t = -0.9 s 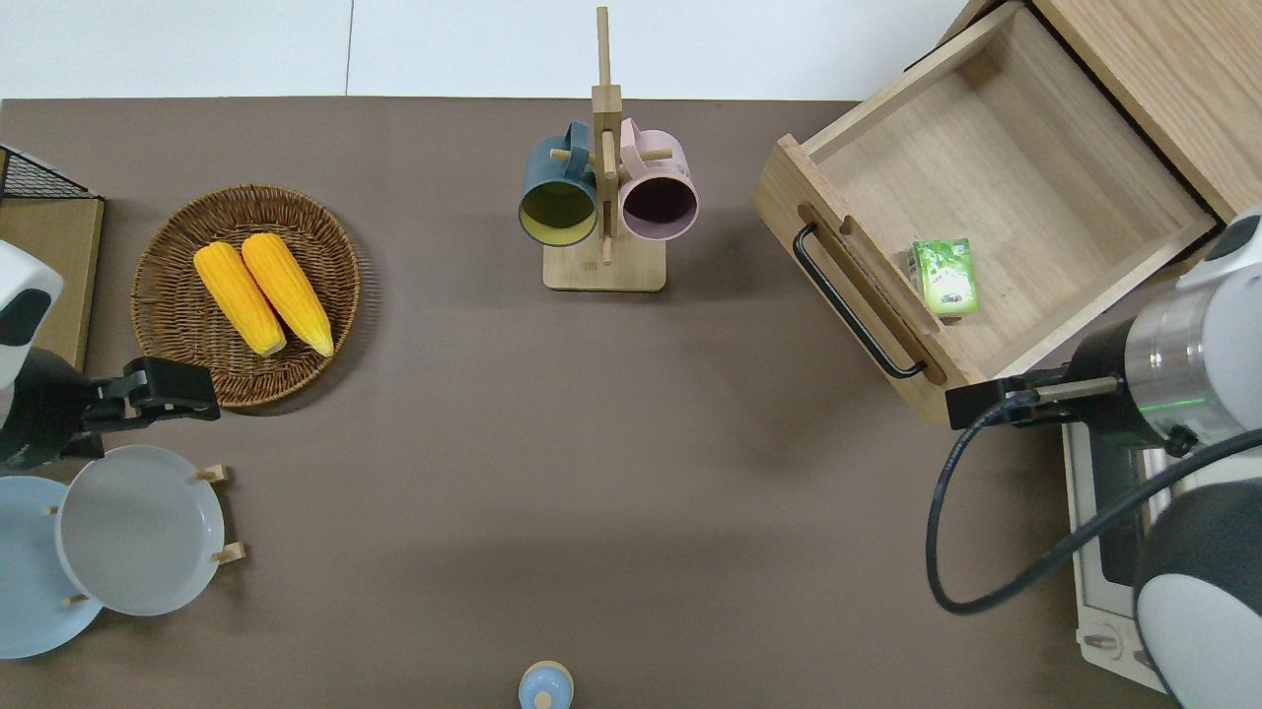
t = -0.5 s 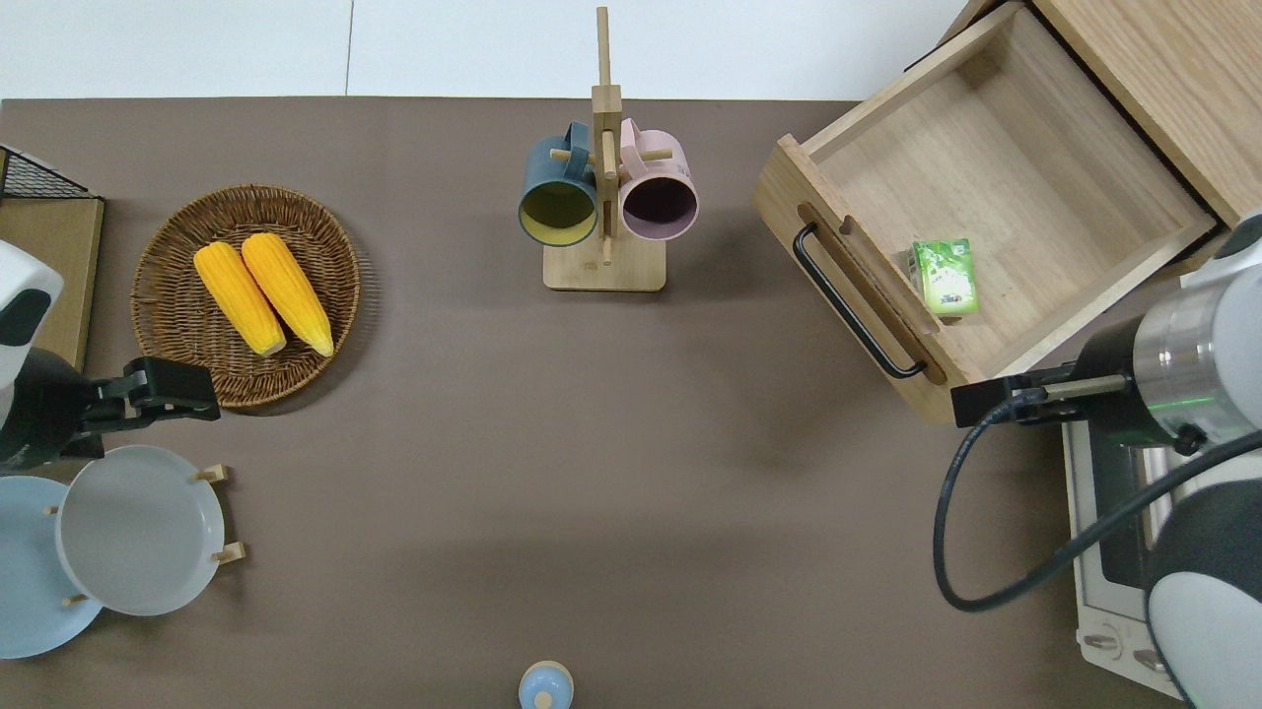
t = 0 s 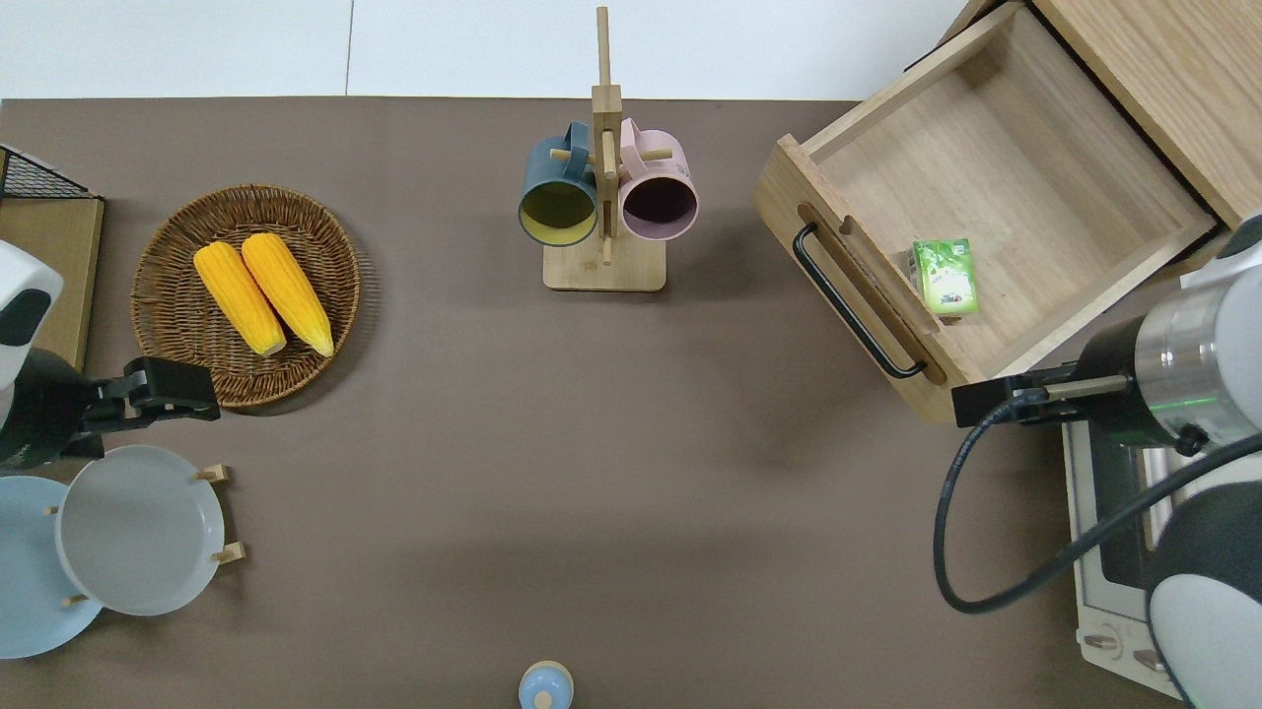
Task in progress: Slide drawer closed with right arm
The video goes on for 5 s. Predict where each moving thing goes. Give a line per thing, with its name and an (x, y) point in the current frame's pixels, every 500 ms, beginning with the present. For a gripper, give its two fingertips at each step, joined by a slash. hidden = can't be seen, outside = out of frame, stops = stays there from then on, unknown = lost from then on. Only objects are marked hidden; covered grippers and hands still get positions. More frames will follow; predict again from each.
right gripper: (954, 394)/(958, 421) (956, 394)/(960, 421) (956, 394)/(960, 421) (958, 392)/(962, 420) (975, 391)/(979, 418) (984, 390)/(988, 418) (966, 398)/(973, 427) (933, 394)/(943, 422) (888, 375)/(901, 398) (846, 355)/(862, 374) (848, 327)/(864, 347)

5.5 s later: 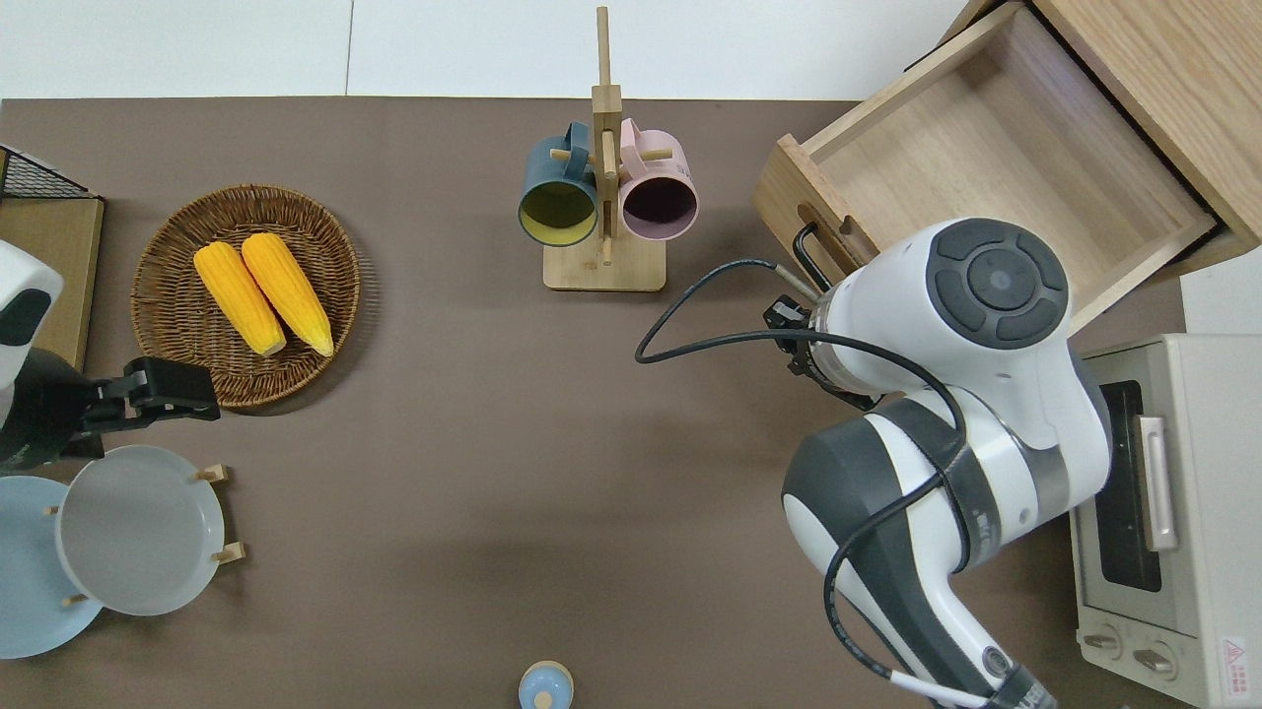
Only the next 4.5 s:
wooden drawer with black handle: (986, 207) (1021, 183) (1134, 105) (1184, 71) (1199, 60) stops
right gripper: (850, 301)/(866, 321) (886, 272)/(902, 292) (1003, 192)/(1019, 212) (1058, 157)/(1074, 177) (1075, 149)/(1090, 168) (1076, 148)/(1091, 168) (1073, 150)/(1088, 169) (1033, 181)/(1048, 201) (979, 261)/(986, 285) (1010, 309)/(1016, 337)

